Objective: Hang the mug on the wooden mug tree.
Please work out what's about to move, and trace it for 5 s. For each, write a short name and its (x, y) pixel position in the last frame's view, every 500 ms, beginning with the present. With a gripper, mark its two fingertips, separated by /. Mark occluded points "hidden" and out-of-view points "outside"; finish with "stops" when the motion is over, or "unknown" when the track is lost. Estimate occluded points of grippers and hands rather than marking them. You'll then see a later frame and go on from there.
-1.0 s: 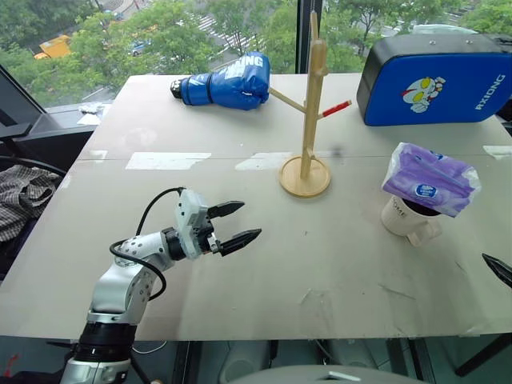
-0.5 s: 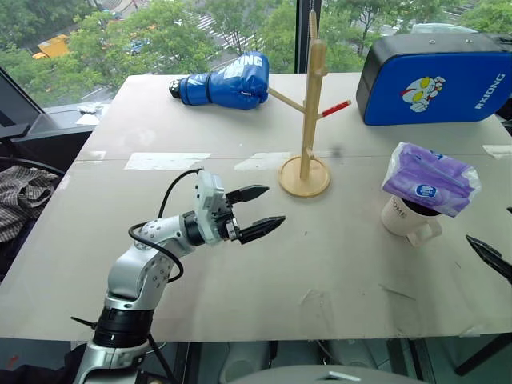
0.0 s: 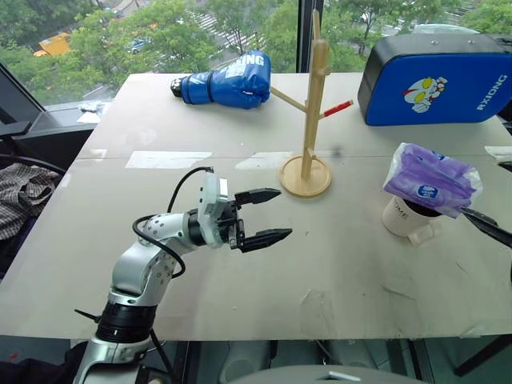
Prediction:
purple tissue pack: (432, 179) (432, 179) (432, 179) (432, 179) (432, 179) (432, 178) (433, 174) (433, 171) (446, 167) (460, 177) (475, 186)
left gripper: (282, 192)/(293, 230) (283, 197)/(293, 238) (281, 202)/(291, 244) (281, 202)/(291, 245) (280, 202)/(291, 247) (279, 203)/(291, 247) (277, 203)/(288, 247) (276, 203)/(287, 247) (276, 201)/(286, 245) (276, 199)/(285, 243) (277, 196)/(283, 240)
right gripper: (459, 208)/(497, 164) (443, 209)/(477, 166) (432, 212)/(463, 171) (430, 216)/(460, 175) (428, 221)/(457, 179) (428, 221)/(455, 182) (434, 211)/(455, 186) (440, 206)/(453, 194) (441, 206)/(458, 197) (433, 219)/(459, 210) (424, 233)/(459, 223)

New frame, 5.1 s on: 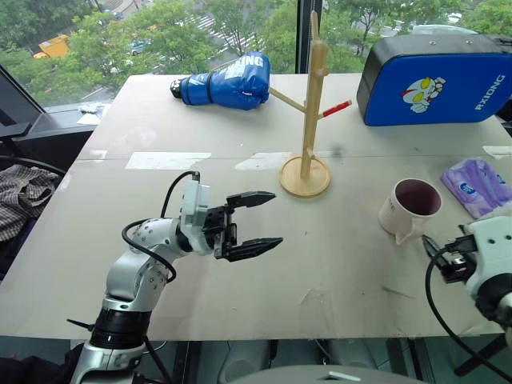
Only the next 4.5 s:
pale pink mug: (410, 210) (411, 208) (413, 207) (416, 207) (414, 204) (400, 173) (375, 137) (346, 131) (324, 142) (328, 143)
left gripper: (277, 195)/(283, 239) (278, 196)/(284, 240) (278, 198)/(284, 242) (278, 200)/(283, 244) (276, 199)/(282, 242) (265, 196)/(276, 236) (250, 188)/(269, 225) (238, 181)/(265, 215) (227, 175)/(256, 207) (217, 179)/(242, 211)
right gripper: (422, 235)/(459, 226) (412, 234)/(445, 226) (418, 230)/(448, 222) (425, 225)/(449, 219) (434, 214)/(443, 211) (424, 174)/(431, 168) (393, 126)/(397, 118) (351, 110)/(353, 102) (330, 120)/(327, 104) (410, 145)/(426, 117)

